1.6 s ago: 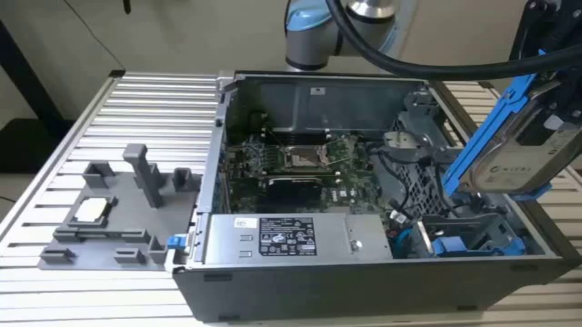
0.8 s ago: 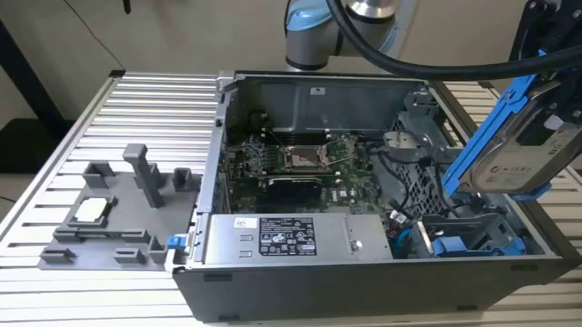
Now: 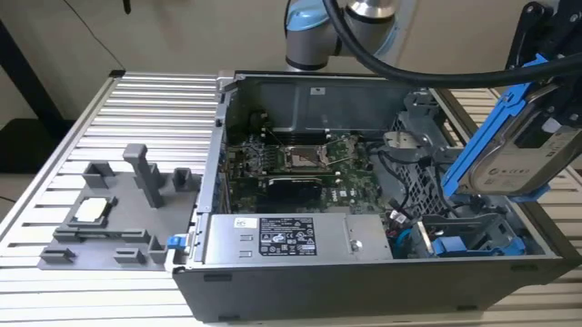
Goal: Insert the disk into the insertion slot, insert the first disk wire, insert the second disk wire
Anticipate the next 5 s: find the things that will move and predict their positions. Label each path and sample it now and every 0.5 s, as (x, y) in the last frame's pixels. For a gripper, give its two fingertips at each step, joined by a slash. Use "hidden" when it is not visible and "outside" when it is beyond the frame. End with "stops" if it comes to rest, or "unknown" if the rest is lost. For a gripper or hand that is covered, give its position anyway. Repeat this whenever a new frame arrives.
hard disk in blue caddy: (518, 144) (514, 149) (509, 155) (504, 161) (499, 167) (495, 173) (491, 178) (486, 184) (483, 189) (480, 193) (476, 198)
gripper: (510, 128)/(525, 143) (507, 134)/(521, 150) (503, 141)/(517, 156) (499, 148)/(512, 163) (494, 154)/(507, 170) (491, 160)/(504, 176) (489, 166)/(501, 182) (485, 171)/(497, 187) (482, 176)/(493, 192) (478, 180)/(490, 196) (475, 185)/(486, 201)

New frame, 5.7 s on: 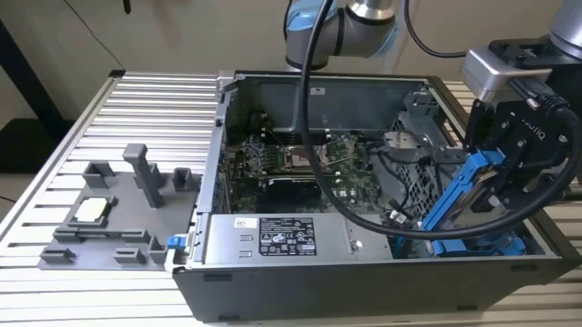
hard disk in blue caddy: (472, 204) (470, 208) (468, 210) (467, 212) (466, 213) (466, 214) (465, 215) (465, 216) (446, 253) stops
gripper: (469, 192)/(480, 208) (466, 196)/(476, 212) (465, 197)/(475, 212) (463, 193)/(477, 215) (462, 191)/(478, 216) (464, 195)/(475, 212) (464, 195)/(474, 211) (465, 195)/(474, 211) (463, 192)/(476, 213) (471, 182)/(485, 203) (480, 170)/(496, 191)

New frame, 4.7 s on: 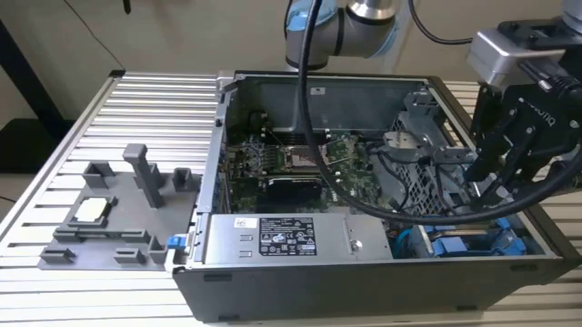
gripper: (475, 177)/(489, 198) (481, 169)/(497, 190) (479, 163)/(493, 184) (478, 158)/(490, 180) (479, 156)/(490, 177) (482, 153)/(492, 174) (483, 155)/(493, 176) (486, 156)/(496, 178) stops

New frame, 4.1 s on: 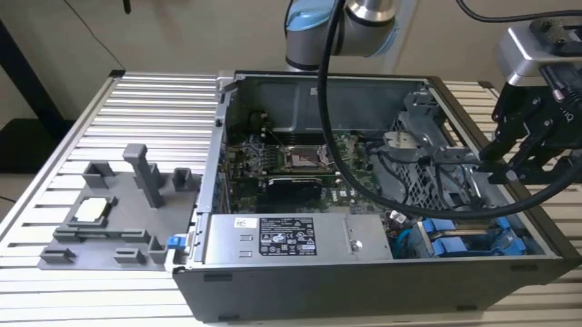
gripper: (488, 157)/(497, 179) (489, 157)/(498, 178) (489, 157)/(498, 178) (488, 156)/(496, 178) (488, 156)/(497, 178) (488, 157)/(496, 177) (491, 164)/(493, 170) (491, 164)/(493, 170) (491, 164)/(494, 171) (495, 172)/(498, 179) (500, 178)/(503, 185)

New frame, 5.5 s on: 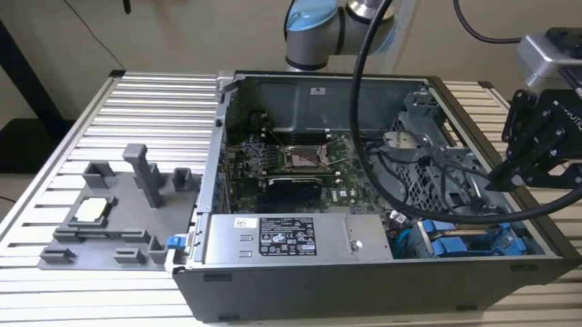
gripper: (498, 179)/(501, 186) (493, 183)/(496, 189) (489, 187)/(492, 193) (489, 193)/(493, 199) (486, 197)/(489, 203) (485, 202)/(488, 208) (485, 204)/(488, 210) (484, 206)/(487, 212) stops

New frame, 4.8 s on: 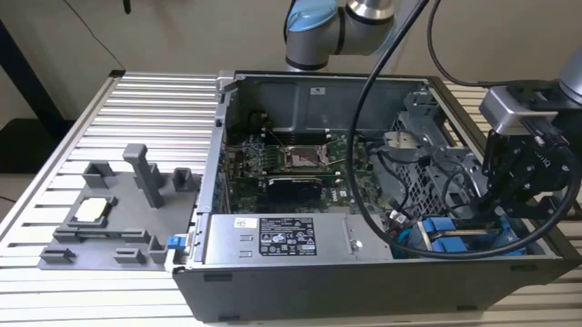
gripper: (484, 210)/(488, 216) (485, 210)/(488, 216) (485, 211)/(489, 217) (483, 214)/(487, 220) (482, 215)/(486, 221) (481, 213)/(487, 223) (486, 206)/(494, 217) (493, 199)/(501, 210) (502, 188)/(511, 199) (510, 180)/(519, 191) (508, 177)/(516, 188)

